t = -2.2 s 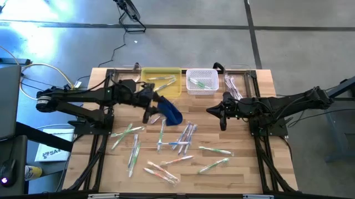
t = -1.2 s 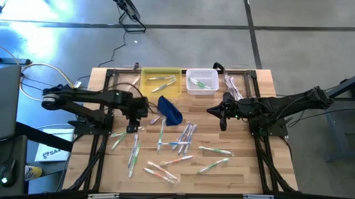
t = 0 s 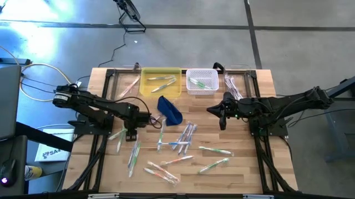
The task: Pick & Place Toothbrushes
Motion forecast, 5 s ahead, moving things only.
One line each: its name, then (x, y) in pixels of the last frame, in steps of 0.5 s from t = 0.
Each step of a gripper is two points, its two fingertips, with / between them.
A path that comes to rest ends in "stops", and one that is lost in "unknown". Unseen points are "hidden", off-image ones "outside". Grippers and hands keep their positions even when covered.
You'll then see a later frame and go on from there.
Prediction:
wrapped green toothbrush: (124, 132) (132, 131) (132, 131) (132, 131) (132, 131) (132, 131) (132, 131) (132, 131) (132, 131) (133, 128) (140, 128)
robot's left gripper: (133, 128)/(133, 134) (142, 131)/(142, 136) (140, 122)/(140, 128) (136, 125)/(137, 130) (135, 126)/(136, 132) (135, 125)/(136, 131) (135, 125)/(136, 131) (135, 125)/(136, 131) (134, 126)/(134, 132) (134, 128)/(134, 129) (141, 129)/(141, 130)

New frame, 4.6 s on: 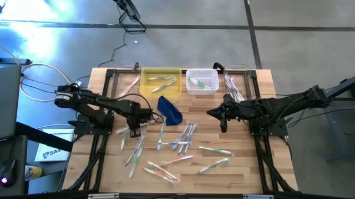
wrapped green toothbrush: (134, 127) (141, 128) (161, 110) (180, 91) (189, 86) (192, 88) (195, 91) (198, 92) (200, 93) (201, 94) (202, 96)
robot's left gripper: (134, 128)/(134, 129) (145, 128)/(145, 129) (168, 114)/(168, 114) (188, 85)/(188, 85) (192, 78)/(192, 79) (192, 77)/(192, 78) (197, 88)/(197, 89) (203, 89)/(203, 90) (203, 90)/(203, 91) (206, 92)/(206, 92) (206, 92)/(206, 93)
robot's right gripper: (207, 112)/(207, 112) (207, 113)/(207, 113) (210, 119)/(210, 119) (210, 114)/(210, 114) (210, 106)/(210, 106) (203, 102)/(204, 98) (199, 95)/(201, 88) (199, 97)/(200, 91) (198, 97)/(199, 92) (198, 95)/(199, 94) (198, 95)/(198, 95)

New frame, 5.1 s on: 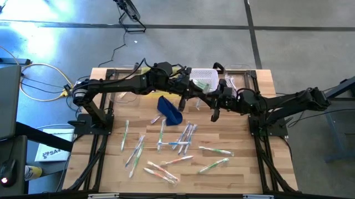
wrapped green toothbrush: (202, 96) (202, 96) (202, 96) (202, 97) (202, 96) (199, 86) (199, 81) stops
robot's left gripper: (206, 92)/(206, 93) (206, 91)/(206, 93) (206, 89)/(206, 95) (206, 87)/(205, 97) (204, 85)/(202, 96) (179, 79)/(177, 91) (157, 82)/(157, 94) stops
robot's right gripper: (198, 95)/(198, 95) (198, 96)/(198, 95) (198, 96)/(198, 96) (198, 96)/(198, 96) (198, 97)/(198, 96) (199, 84)/(199, 84) (194, 76)/(194, 76) (198, 74)/(198, 73) (200, 76)/(200, 75) (198, 77)/(201, 73) (192, 76)/(193, 75)

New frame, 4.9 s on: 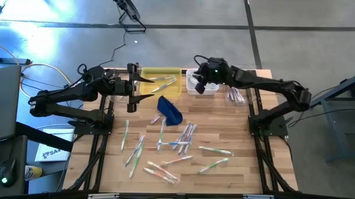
robot's left gripper: (155, 82)/(155, 94) (156, 81)/(156, 93) (156, 85)/(156, 95) (130, 108)/(134, 114) (121, 110)/(127, 115) (123, 110)/(127, 116) (123, 114)/(127, 120) (127, 117)/(131, 123) (130, 124)/(135, 129) (128, 129)/(134, 134) (120, 135)/(126, 140)
robot's right gripper: (193, 76)/(194, 73) (188, 91)/(188, 91) (188, 104)/(188, 104) (189, 106)/(189, 106) (189, 106)/(189, 106) (189, 106)/(189, 106) (189, 106)/(189, 106) (190, 111)/(190, 111) (190, 111)/(190, 111) (191, 114)/(191, 114) (192, 119)/(192, 119)

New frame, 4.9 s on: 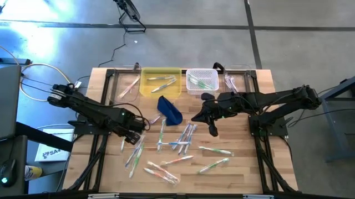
wrapped green toothbrush: (124, 137) (126, 136) (128, 136) (130, 135) (134, 135) (142, 133) (153, 125) (159, 112) (169, 100) (178, 95) (182, 96)
robot's left gripper: (121, 135)/(127, 140) (122, 137)/(128, 141) (124, 137)/(129, 140) (128, 137)/(128, 137) (133, 137)/(133, 137) (141, 135)/(141, 135) (154, 129)/(154, 130) (161, 114)/(161, 114) (168, 100)/(168, 100) (182, 97)/(182, 98) (183, 96)/(183, 97)
robot's right gripper: (192, 119)/(192, 119) (192, 118)/(192, 118) (192, 117)/(192, 117) (192, 117)/(192, 117) (193, 118)/(193, 118) (200, 115)/(200, 115) (207, 111)/(207, 111) (206, 106)/(206, 106) (208, 96)/(208, 96) (199, 93)/(199, 93) (190, 95)/(191, 88)

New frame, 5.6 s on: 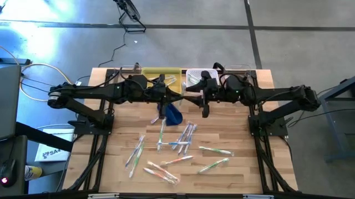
wrapped green toothbrush: (182, 96) (184, 96) (186, 96) (186, 96) (187, 98) (193, 92) (195, 83) (198, 78) (200, 80) (202, 83) (203, 84)
robot's left gripper: (183, 96)/(183, 97) (187, 97)/(187, 97) (187, 97)/(187, 97) (187, 95)/(187, 99) (187, 92)/(187, 100) (167, 80)/(168, 90) (162, 80)/(163, 90) (162, 80)/(163, 91) stops
robot's right gripper: (184, 96)/(184, 90) (182, 95)/(182, 91) (182, 93)/(182, 93) (182, 94)/(182, 93) (183, 96)/(183, 95) (189, 89)/(189, 89) (189, 79)/(189, 79) (191, 73)/(192, 73) (194, 74)/(194, 74) (197, 77)/(197, 77) (200, 80)/(200, 80)

